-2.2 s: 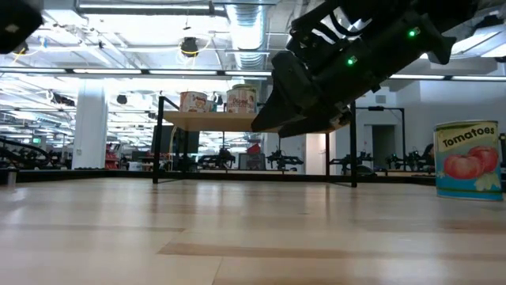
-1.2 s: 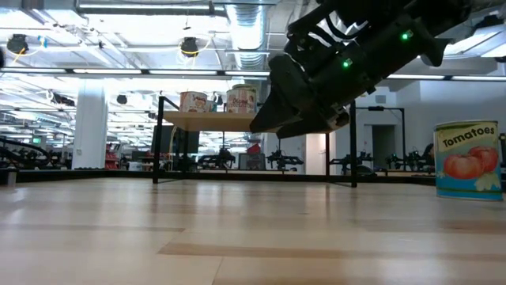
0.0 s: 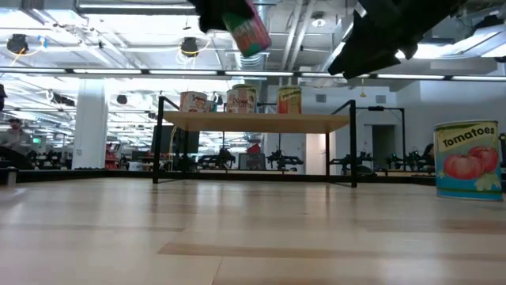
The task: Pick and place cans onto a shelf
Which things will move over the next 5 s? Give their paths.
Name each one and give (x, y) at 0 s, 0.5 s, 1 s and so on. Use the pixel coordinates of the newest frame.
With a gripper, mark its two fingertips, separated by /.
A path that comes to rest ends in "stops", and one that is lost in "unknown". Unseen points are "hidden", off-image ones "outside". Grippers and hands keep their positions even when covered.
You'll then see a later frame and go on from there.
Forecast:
colorful striped chicken soup can: (247, 28) (261, 53) (275, 78) (281, 91) (283, 95) stops
robot's left gripper: (247, 30)/(252, 16) (276, 65)/(285, 56) (280, 87)/(289, 79) (282, 95)/(292, 87) (284, 94)/(294, 85) (291, 64)/(302, 55) (292, 26)/(300, 12) (234, 42)/(235, 27) (221, 63)/(221, 47) stops
robot's right gripper: (330, 71)/(346, 76) (351, 89)/(367, 89) (357, 87)/(372, 88) (355, 86)/(371, 88) (355, 86)/(371, 88) (360, 89)/(377, 91) (368, 76)/(384, 80) (376, 75)/(386, 79) (436, 110)/(445, 101) (453, 114)/(465, 121) (459, 142)/(468, 142)

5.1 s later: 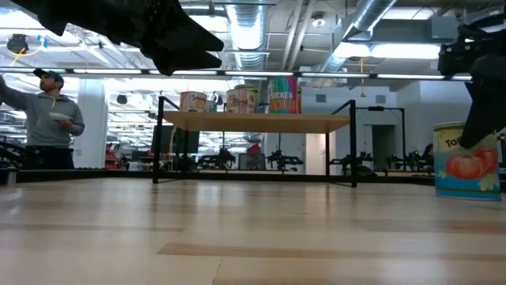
tomato can: (467, 161) (406, 95) (351, 58) (326, 80) (319, 100) stops
robot's left gripper: (221, 63)/(223, 47) (221, 64)/(223, 49) (221, 65)/(224, 51) (221, 67)/(225, 53) (221, 67)/(225, 54) (220, 70)/(224, 57) (220, 70)/(224, 57) (220, 71)/(224, 58) (218, 76)/(221, 64) (212, 87)/(215, 78) (211, 90)/(216, 83)
robot's right gripper: (461, 144)/(469, 143) (429, 99)/(434, 107) (347, 33)/(355, 42) (323, 77)/(334, 80) (315, 97)/(325, 98) (310, 94)/(320, 98) (311, 95)/(322, 99) (314, 79)/(328, 85) (342, 55)/(354, 68) (379, 60)/(381, 85) outside/(480, 118)

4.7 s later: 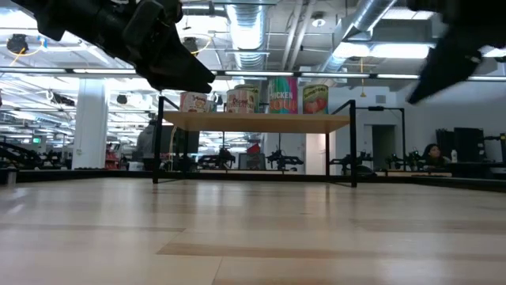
yellow and red can: hidden hidden hidden hidden hidden hidden (495, 89) (395, 71) (333, 75) (321, 96) (320, 96)
robot's left gripper: (211, 89)/(214, 80) (213, 92)/(219, 85) (221, 85)/(226, 77) (222, 83)/(227, 75) (222, 83)/(227, 75) (222, 83)/(227, 75) (223, 82)/(228, 73) (224, 78)/(229, 68) (223, 80)/(228, 71) stops
robot's right gripper: (418, 75)/(409, 100) outside outside outside outside outside outside (369, 68)/(368, 74) (316, 71)/(321, 75) (316, 94)/(319, 97) (313, 84)/(319, 89)

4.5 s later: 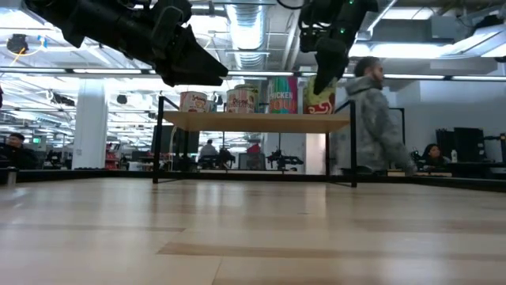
robot's left gripper: (222, 82)/(227, 74) (222, 82)/(227, 74) (223, 45)/(226, 31) (177, 25)/(175, 10) (157, 14)/(157, 13) (150, 32)/(150, 32) (153, 46)/(153, 46) (153, 50)/(153, 50) (155, 60)/(155, 60) (143, 39)/(143, 39) (131, 52)/(131, 52)
robot's right gripper: (316, 94)/(319, 97) (313, 84)/(319, 89) (313, 51)/(323, 61) (319, 17)/(321, 40) (348, 23)/(348, 24) (383, 18)/(383, 18) (405, 38)/(404, 39) (405, 58)/(405, 59) (406, 69)/(405, 70) (413, 74)/(410, 77) (418, 72)/(414, 76)

